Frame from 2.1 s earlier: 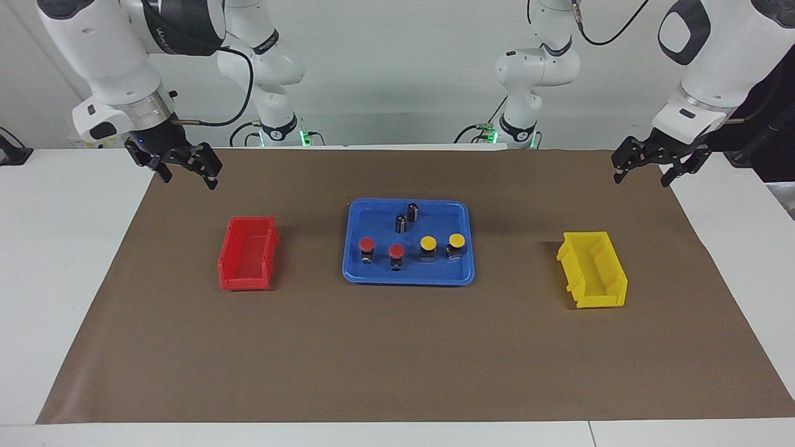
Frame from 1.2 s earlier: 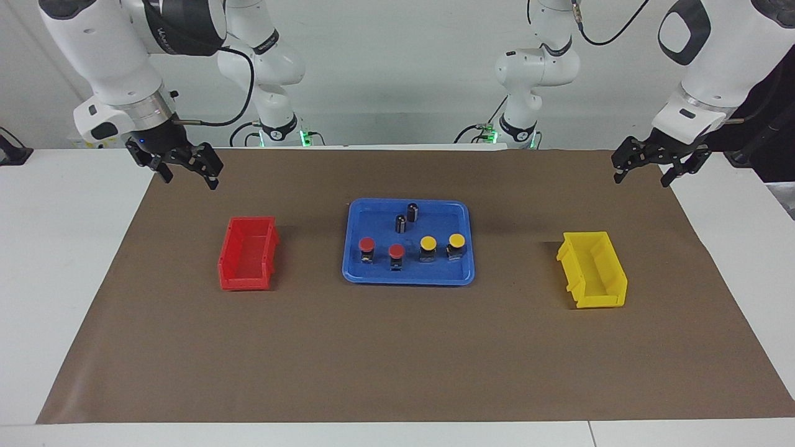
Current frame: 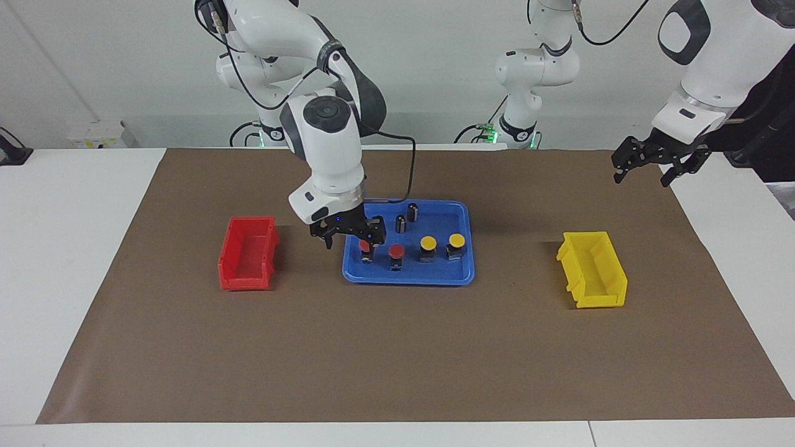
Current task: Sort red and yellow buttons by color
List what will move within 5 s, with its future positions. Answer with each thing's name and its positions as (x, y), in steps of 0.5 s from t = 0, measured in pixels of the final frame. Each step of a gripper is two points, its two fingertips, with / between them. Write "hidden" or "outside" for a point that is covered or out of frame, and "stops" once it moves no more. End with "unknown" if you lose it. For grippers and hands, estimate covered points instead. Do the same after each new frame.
red push button: (366, 250) (366, 250) (366, 250) (355, 246) (324, 237) (261, 227) (244, 233) (249, 237) stops
yellow push button: (456, 246) (456, 246) (456, 246) (456, 246) (456, 246) (456, 246) (456, 246) (456, 246) (461, 248) (525, 233) (596, 242)
robot's left gripper: (620, 180)/(664, 183) (619, 179)/(662, 182) (615, 179)/(657, 182) (616, 182)/(659, 185) (615, 190)/(658, 192) (531, 226)/(568, 225) (445, 246)/(476, 244) (444, 244)/(470, 243) (454, 245)/(469, 243) (548, 216)/(565, 214) (619, 234)/(636, 234)
robot's right gripper: (331, 247)/(369, 252) (345, 251)/(381, 255) (349, 245)/(381, 248) (356, 247)/(377, 249) (343, 242)/(359, 244) (232, 213)/(250, 213) (232, 229)/(248, 229) (240, 234)/(255, 233) (243, 236)/(258, 235) (237, 233)/(258, 231) (267, 232)/(298, 232)

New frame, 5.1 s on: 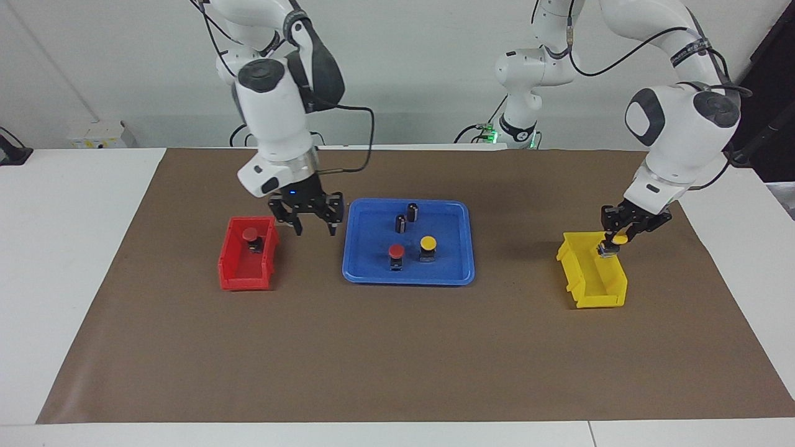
red push button: (396, 257) (396, 257) (396, 257) (396, 257) (381, 258) (302, 252) (246, 251) (243, 250) (244, 251) (246, 256) (249, 260)
yellow push button: (612, 245) (592, 255) stops
yellow push button: (427, 248) (427, 248) (427, 248) (427, 248) (427, 248) (427, 248) (427, 248) (443, 248) (515, 256) (610, 268) (601, 280)
robot's left gripper: (609, 240)/(626, 240) (588, 251)/(604, 252) (586, 253)/(603, 254) (601, 235)/(636, 235) (612, 217)/(653, 218) (466, 250)/(502, 248) (405, 245)/(437, 242) (423, 253)/(438, 251) (538, 256)/(555, 254) (602, 267)/(619, 267) (593, 281)/(609, 281)
robot's right gripper: (303, 233)/(334, 234) (366, 256)/(395, 257) (382, 257)/(409, 259) (383, 256)/(409, 257) (386, 258)/(402, 259) (286, 250)/(304, 252) (225, 252)/(242, 252) (232, 248)/(249, 247) (234, 251)/(251, 250) (236, 255)/(252, 254) (242, 262)/(257, 261)

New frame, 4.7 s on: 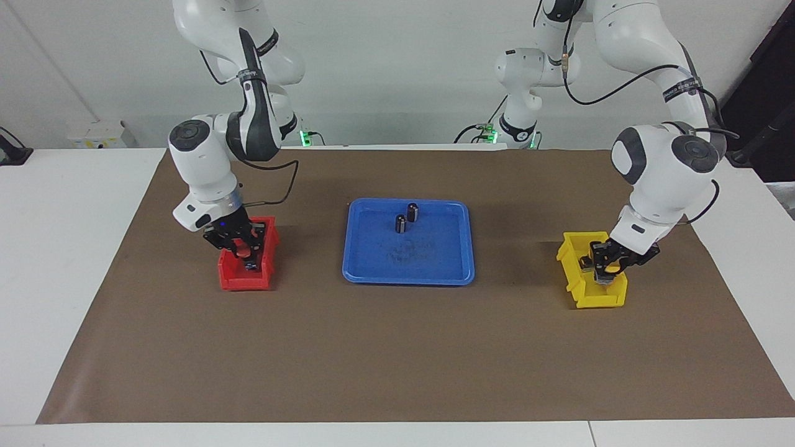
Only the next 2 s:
yellow push button: (607, 273) (598, 284) stops
robot's left gripper: (599, 274)/(616, 273) (590, 286)/(606, 285) (587, 286)/(613, 285) (609, 245)/(649, 246) (619, 172)/(662, 175)
robot's right gripper: (238, 257)/(254, 255) (240, 262)/(258, 260) (225, 254)/(256, 251) (189, 215)/(232, 213) (154, 178)/(200, 178)

